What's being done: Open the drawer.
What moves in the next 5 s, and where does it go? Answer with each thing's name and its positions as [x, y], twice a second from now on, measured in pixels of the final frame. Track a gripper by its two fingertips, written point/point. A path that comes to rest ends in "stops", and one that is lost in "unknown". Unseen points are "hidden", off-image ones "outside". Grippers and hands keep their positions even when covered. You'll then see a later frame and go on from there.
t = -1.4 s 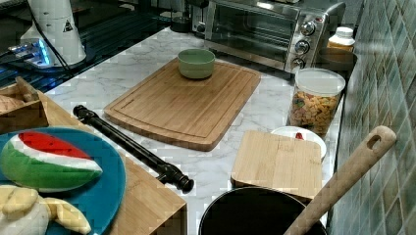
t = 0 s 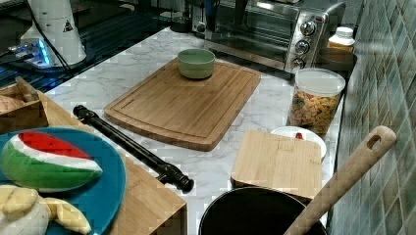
robot gripper: [207, 39]/[238, 31] [166, 63]/[205, 55] [129, 92]/[176, 82] [105, 123]/[156, 112] [112, 130]/[158, 118] [124, 133]/[166, 121] [136, 137]/[174, 123] [119, 142]/[160, 129] [112, 147]/[155, 137] [108, 151]/[152, 145] [114, 153]/[157, 145]

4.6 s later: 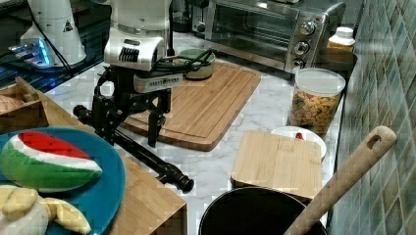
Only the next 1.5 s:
wooden drawer with black handle: [93, 173] [99, 169] [120, 156] [143, 141]
robot gripper: [107, 152]/[151, 147] [116, 153]/[158, 144] [137, 139]/[176, 133] [162, 122]/[197, 120]

